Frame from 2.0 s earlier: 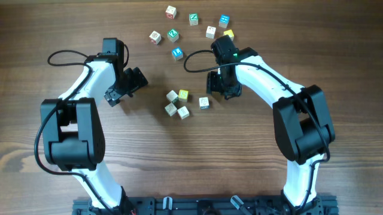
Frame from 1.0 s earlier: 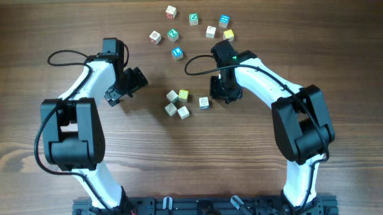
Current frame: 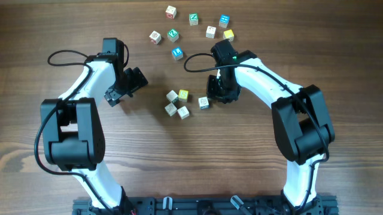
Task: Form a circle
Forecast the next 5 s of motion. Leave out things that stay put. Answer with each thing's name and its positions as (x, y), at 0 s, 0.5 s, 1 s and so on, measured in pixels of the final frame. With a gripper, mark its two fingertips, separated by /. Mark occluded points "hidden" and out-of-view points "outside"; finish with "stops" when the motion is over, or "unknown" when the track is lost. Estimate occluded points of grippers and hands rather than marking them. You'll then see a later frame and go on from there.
white letter block: (203, 103) (201, 103) (198, 103) (195, 103) (192, 104) stops
robot's right gripper: (209, 98)/(218, 100) (209, 103)/(217, 105) (203, 103)/(212, 105) (203, 102)/(211, 104) (199, 103)/(208, 105) (199, 102)/(208, 104) (201, 105)/(211, 107) (200, 105)/(209, 107) (198, 105)/(208, 107) stops

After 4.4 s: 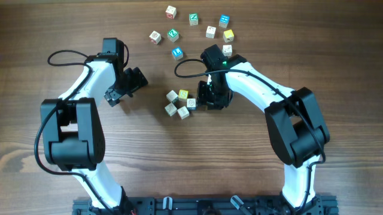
robot's left gripper: (120, 100)/(142, 86) (120, 100)/(142, 86) (120, 100)/(142, 86) (120, 100)/(142, 86) (120, 100)/(142, 86) (120, 100)/(142, 86) (110, 73)/(136, 57) (111, 68)/(141, 54) (120, 69)/(153, 58) (86, 74)/(118, 55) (92, 66)/(116, 50)
robot's right gripper: (198, 105)/(207, 108) (196, 105)/(206, 107) (201, 103)/(211, 105) (231, 88)/(241, 90) (232, 63)/(258, 66) (219, 52)/(242, 61) stops

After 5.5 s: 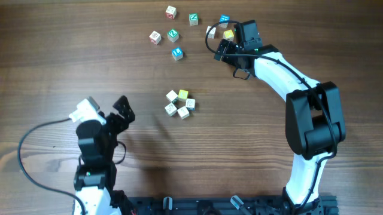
robot's left gripper: (102, 112)/(124, 98) (107, 128)/(129, 116) (105, 115)/(135, 113) stops
robot's right gripper: (219, 51)/(242, 61) (219, 51)/(242, 61) (219, 51)/(242, 61) (219, 51)/(242, 61) (229, 26)/(256, 36) (243, 33)/(277, 30) (246, 104)/(272, 97) (250, 125)/(277, 115) (253, 123)/(282, 112) (258, 117)/(291, 106) (258, 117)/(291, 106)

